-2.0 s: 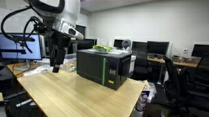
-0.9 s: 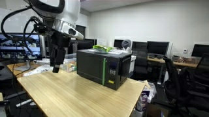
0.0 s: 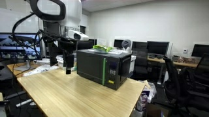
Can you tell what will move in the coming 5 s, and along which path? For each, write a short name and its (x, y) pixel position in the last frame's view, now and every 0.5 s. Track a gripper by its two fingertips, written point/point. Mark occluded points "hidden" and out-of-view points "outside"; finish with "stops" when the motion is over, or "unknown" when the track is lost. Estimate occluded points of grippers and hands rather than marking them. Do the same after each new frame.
black microwave door: (91, 67) (91, 67) (91, 67) (91, 67) (91, 67) (91, 67) (91, 67) (90, 67) (88, 68) (86, 68) (85, 69)
gripper: (68, 74)/(65, 67) (80, 72)/(74, 66) (93, 71)/(86, 66) (106, 70)/(96, 67) (110, 70)/(100, 67) (109, 66)/(99, 63) (107, 65)/(102, 64) (106, 65)/(104, 65) (98, 69)/(95, 68) (95, 70)/(86, 67) (92, 57)/(81, 53)

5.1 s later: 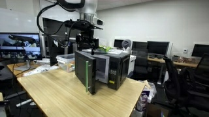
gripper: (92, 55)/(81, 51) (99, 60)/(91, 56) (102, 57)/(94, 53) (96, 51)/(88, 46) (97, 50)/(89, 45) (100, 56)/(92, 50) (101, 56)/(94, 51) (102, 53)/(95, 48) (103, 55)/(95, 50) (101, 59)/(94, 54) (92, 59)/(85, 53)

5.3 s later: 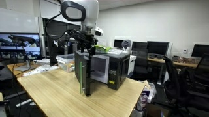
black microwave door: (82, 69) (76, 70) (72, 70) (71, 70) (68, 70) (67, 70) (63, 69) (59, 69) (56, 69) stops
gripper: (90, 59)/(83, 53) (81, 62)/(74, 55) (77, 61)/(70, 54) (72, 60)/(65, 53) (67, 57)/(60, 49) (63, 60)/(56, 52) (52, 63)/(44, 54) (44, 60)/(35, 51) (39, 59)/(29, 50) (41, 58)/(31, 49) (57, 52)/(49, 44)

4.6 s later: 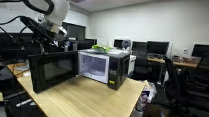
gripper: (43, 56)/(34, 48) (60, 52)/(53, 44) (75, 53)/(70, 45) (81, 47)/(77, 39) (87, 50)/(84, 43) (92, 48)/(89, 40) (93, 48)/(91, 40) (94, 49)/(92, 42) (94, 49)/(92, 42) (96, 48)/(94, 41) (97, 47)/(95, 39)

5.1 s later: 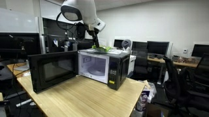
gripper: (97, 47)/(95, 39) (98, 47)/(96, 39) (98, 47)/(96, 39) (96, 48)/(94, 40) (92, 50)/(90, 42) (92, 48)/(90, 40) (84, 52)/(81, 43) (81, 51)/(79, 42) (81, 49)/(79, 40) (86, 49)/(83, 41) (87, 47)/(85, 39)

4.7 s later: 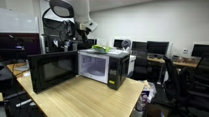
gripper: (86, 49)/(84, 41) (90, 46)/(88, 38) (102, 48)/(99, 39) (103, 53)/(100, 44) (100, 49)/(96, 40) (99, 51)/(96, 42) (100, 48)/(97, 40) (102, 48)/(100, 39) (104, 48)/(102, 40) (100, 50)/(100, 42) (98, 51)/(98, 43)

